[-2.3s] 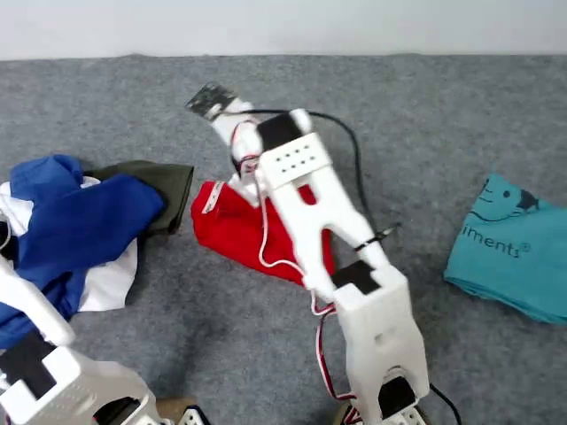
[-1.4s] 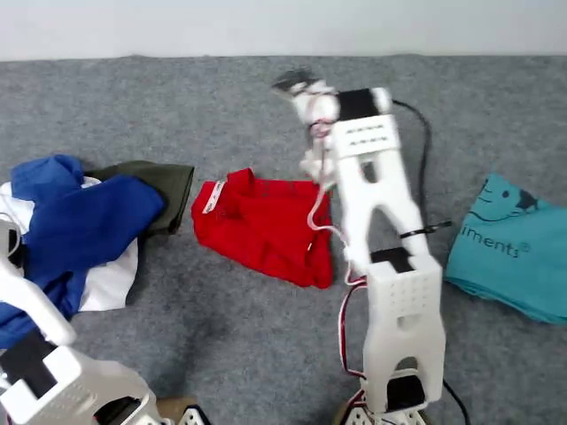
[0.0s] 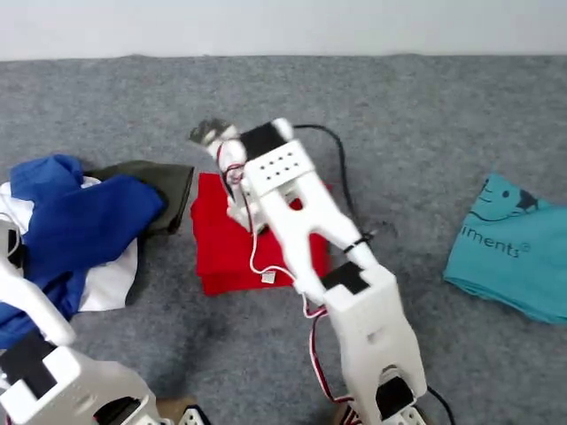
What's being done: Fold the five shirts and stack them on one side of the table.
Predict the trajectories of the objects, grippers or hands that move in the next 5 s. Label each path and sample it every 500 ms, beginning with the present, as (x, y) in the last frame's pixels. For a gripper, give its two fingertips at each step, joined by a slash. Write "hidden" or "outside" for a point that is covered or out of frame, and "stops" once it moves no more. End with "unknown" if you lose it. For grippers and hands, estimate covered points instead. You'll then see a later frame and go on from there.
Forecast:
red shirt: (262, 234) (262, 234) (262, 234) (262, 238) (262, 237) (262, 237) (260, 237) (261, 238) (263, 240) (276, 236) (296, 223)
right gripper: (254, 234)/(265, 228) (234, 238)/(245, 233) (291, 258)/(301, 254) (301, 288)/(311, 283) (277, 263)/(288, 259) (258, 261)/(269, 257) (260, 253)/(271, 248) (285, 268)/(296, 264) (288, 278)/(299, 274) (314, 257)/(324, 253) (351, 220)/(361, 215)

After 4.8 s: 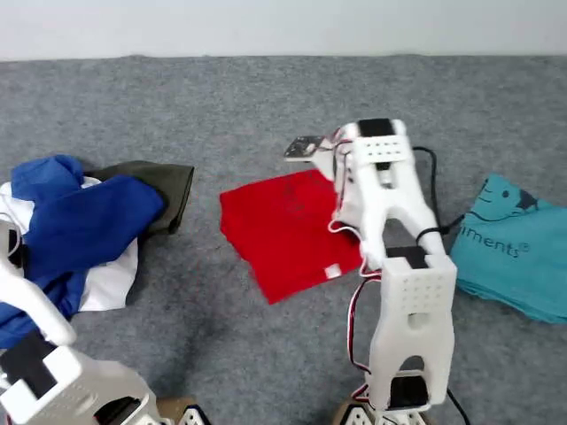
red shirt: (295, 230) (298, 211) (299, 205) (299, 205) (299, 205) (295, 205) (291, 206) (290, 208) (290, 209) (290, 206) (308, 202)
left gripper: (16, 278)/(23, 267) (12, 282)/(19, 271) (8, 286)/(15, 275) (4, 291)/(10, 280) (8, 295)/(15, 284) (9, 296)/(16, 285) (9, 296)/(16, 285) (9, 296)/(16, 285) (13, 294)/(20, 283) (31, 283)/(38, 272) (41, 276)/(48, 266)
right gripper: (351, 232)/(361, 227) (352, 203)/(362, 198) (335, 189)/(345, 184) (293, 231)/(304, 226) (274, 249)/(286, 244) (244, 237)/(256, 230) (232, 216)/(254, 211) (254, 189)/(299, 195) (288, 188)/(341, 211) (307, 194)/(344, 209) (330, 185)/(348, 188)

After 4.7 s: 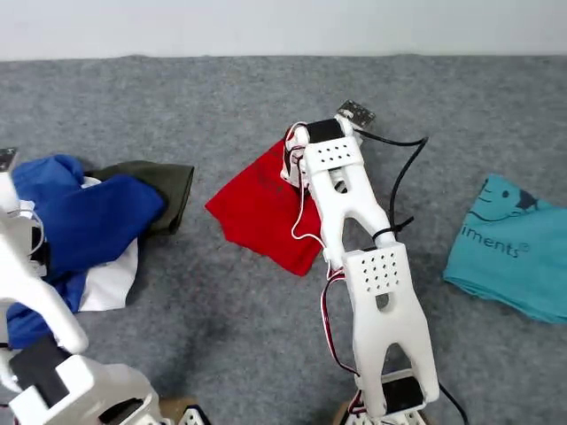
red shirt: (290, 205) (321, 200) (408, 215) (483, 219) (508, 228) (518, 238) (519, 246) (520, 247) (520, 247) (521, 243) (522, 239)
left gripper: (41, 276)/(48, 266) (41, 276)/(48, 266) (41, 276)/(48, 266) (41, 276)/(48, 266) (41, 276)/(48, 266) (41, 276)/(48, 266) (41, 276)/(48, 266) (41, 276)/(48, 266) (43, 276)/(50, 265) (49, 275)/(57, 265) (57, 275)/(64, 266)
right gripper: (308, 193)/(337, 197) (344, 180)/(356, 182) (423, 174)/(432, 175) (494, 189)/(504, 192) (534, 203)/(543, 206) (548, 213)/(559, 218) (546, 221)/(559, 231) (556, 262)/(565, 271) outside outside (558, 212)/(565, 223)

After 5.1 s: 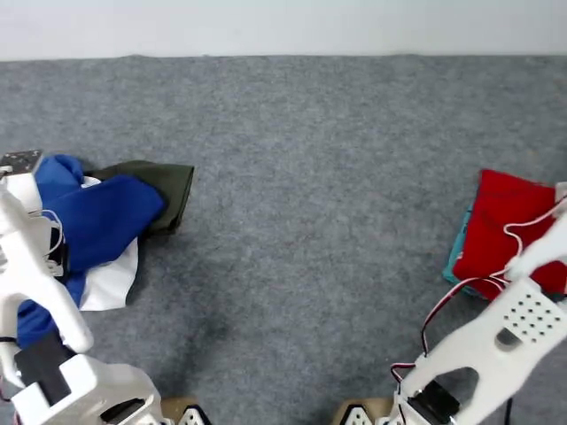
left gripper: (58, 275)/(66, 266) (58, 275)/(66, 266) (58, 275)/(66, 266) (58, 275)/(66, 266) (58, 275)/(66, 266) (58, 275)/(66, 266) (58, 275)/(66, 266) (59, 276)/(66, 266) (60, 277)/(67, 268) (64, 283)/(72, 273) (71, 290)/(79, 282)
right gripper: (558, 212)/(565, 223) (563, 217)/(565, 228) outside (557, 260)/(565, 269) (557, 257)/(565, 266) (554, 253)/(564, 261) (557, 256)/(565, 264) (555, 266)/(564, 274) outside outside outside

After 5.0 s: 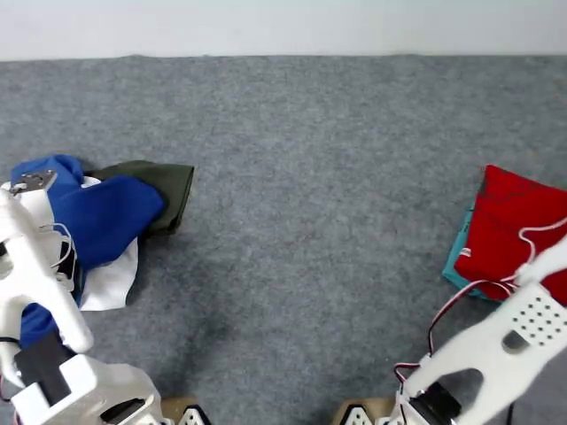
blue shirt: (64, 241) (64, 241) (64, 241) (64, 241) (65, 241) (61, 236) (55, 230) (182, 260) (284, 283) stops
left gripper: (71, 290)/(79, 282) (60, 285)/(69, 277) (60, 285)/(69, 277) (60, 273)/(90, 265) (47, 279)/(78, 274) (39, 260)/(59, 257) (32, 234)/(41, 232) (157, 256)/(165, 252) (248, 275)/(256, 267) (206, 281)/(219, 268) (163, 286)/(182, 268)
right gripper: outside (533, 212)/(544, 219) (460, 239)/(469, 243) (462, 236)/(472, 240) (446, 271)/(456, 274) (439, 287)/(449, 291) (436, 297)/(446, 300) (436, 297)/(446, 300) (429, 292)/(439, 295) (392, 267)/(408, 267) (355, 242)/(376, 239)

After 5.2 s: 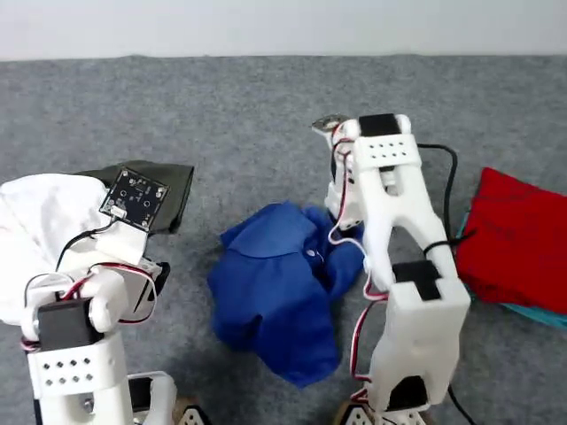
blue shirt: (284, 285) (285, 285) (291, 279) (295, 277) (298, 275) (298, 276) (300, 273) (280, 245) (241, 212) (226, 206) (226, 209)
left gripper: (146, 288)/(167, 268) (146, 286)/(168, 267) (146, 276)/(170, 257) (189, 249)/(216, 244) (239, 223)/(268, 231) (268, 214)/(289, 220) (280, 205)/(287, 208) (219, 154)/(226, 155) (112, 130)/(119, 128) (70, 147)/(77, 144) (73, 155)/(80, 152)
right gripper: (340, 232)/(363, 228) (345, 236)/(358, 233) (365, 210)/(374, 207) (380, 209)/(388, 206) (390, 215)/(399, 212) (391, 216)/(400, 213) (401, 217)/(410, 215) (414, 212)/(423, 209) (416, 204)/(425, 202) (416, 194)/(425, 192) (406, 186)/(415, 184)

